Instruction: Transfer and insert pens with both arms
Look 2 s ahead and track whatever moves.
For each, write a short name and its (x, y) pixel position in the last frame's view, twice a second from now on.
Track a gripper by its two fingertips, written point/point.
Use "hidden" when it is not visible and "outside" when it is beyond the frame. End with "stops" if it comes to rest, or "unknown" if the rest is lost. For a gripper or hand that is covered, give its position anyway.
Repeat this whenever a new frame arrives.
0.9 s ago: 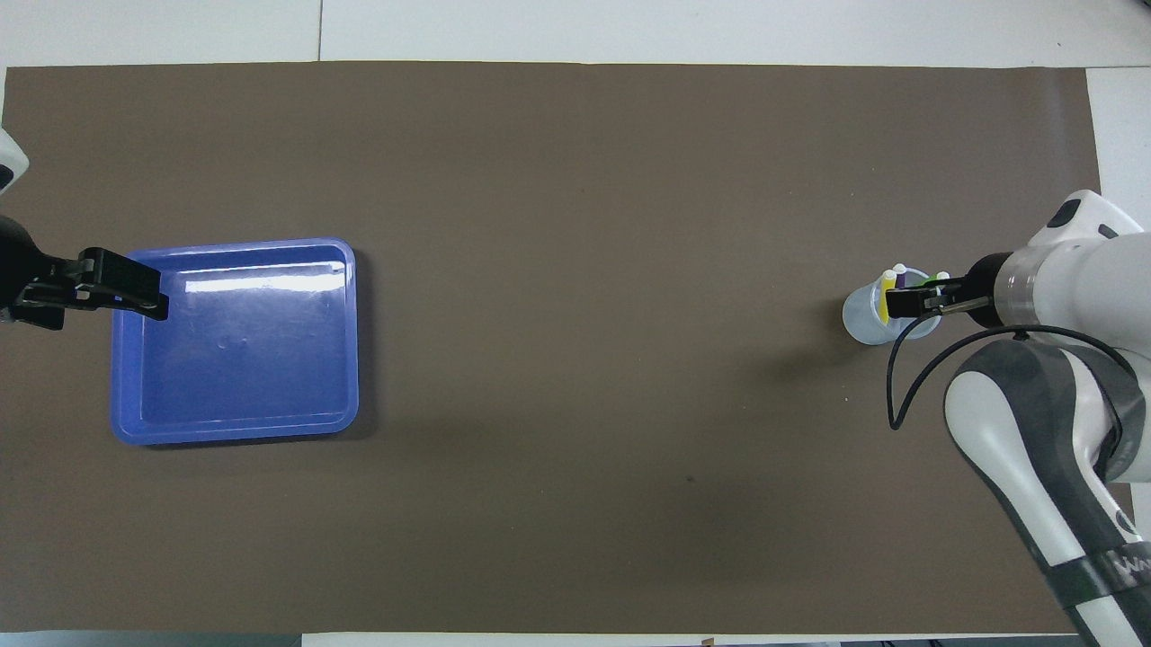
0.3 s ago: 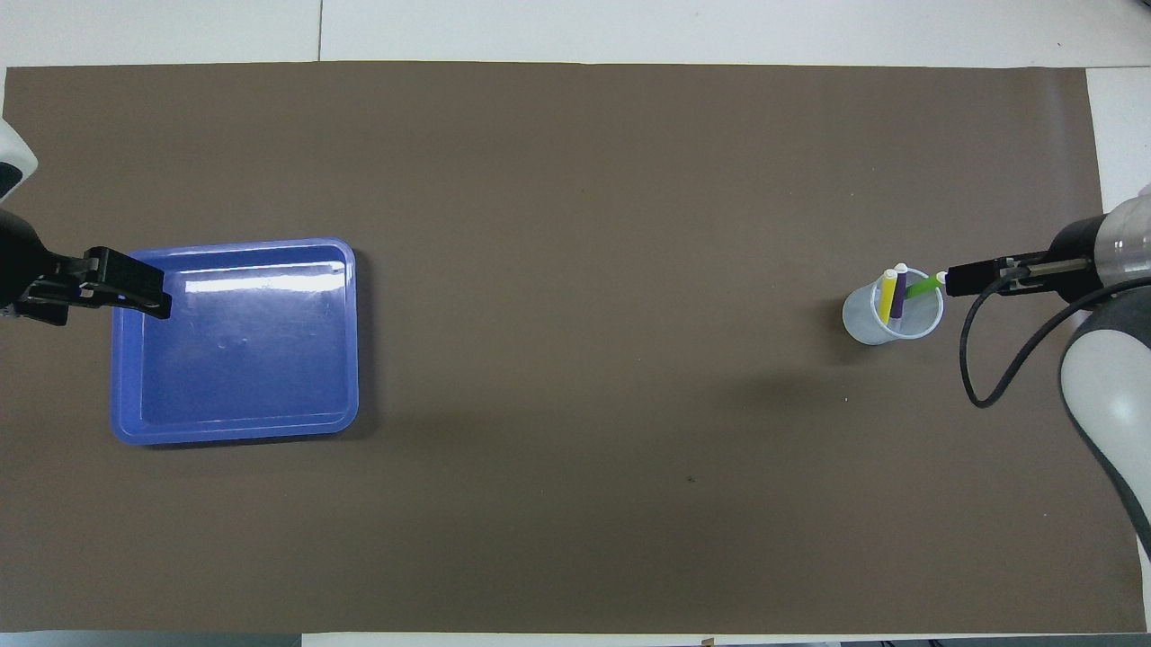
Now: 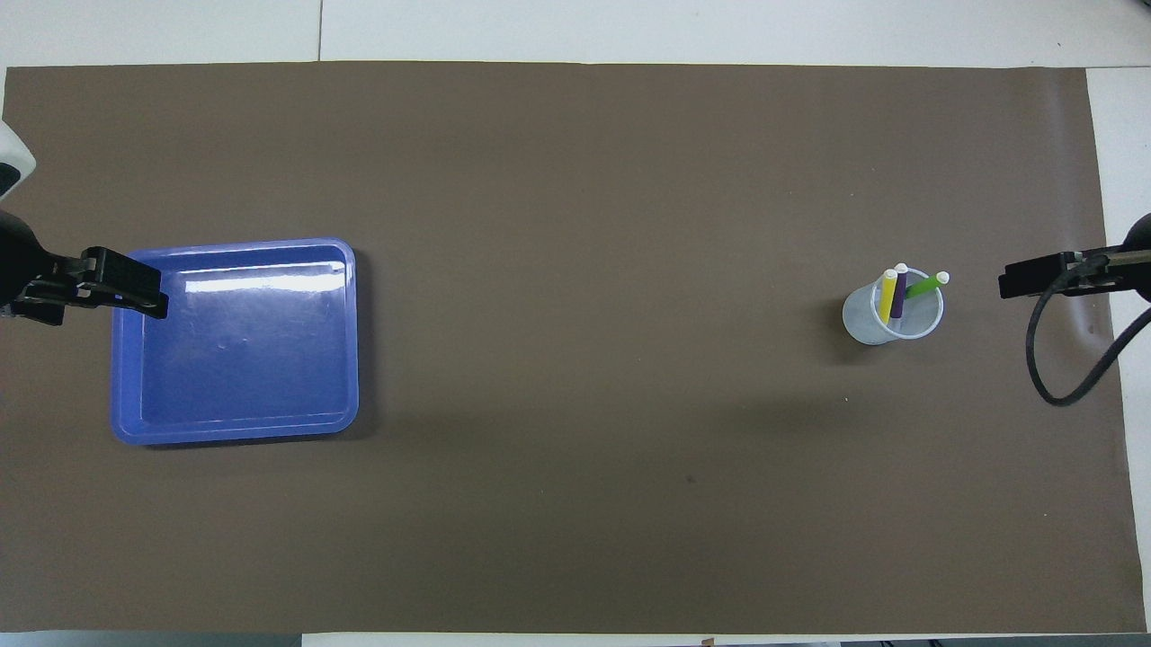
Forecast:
robot's right gripper: (1101, 279)/(1006, 286) (1116, 287)/(1018, 295) (1143, 281)/(1041, 287) (1149, 286)/(1045, 287) (1126, 291)/(1020, 288)

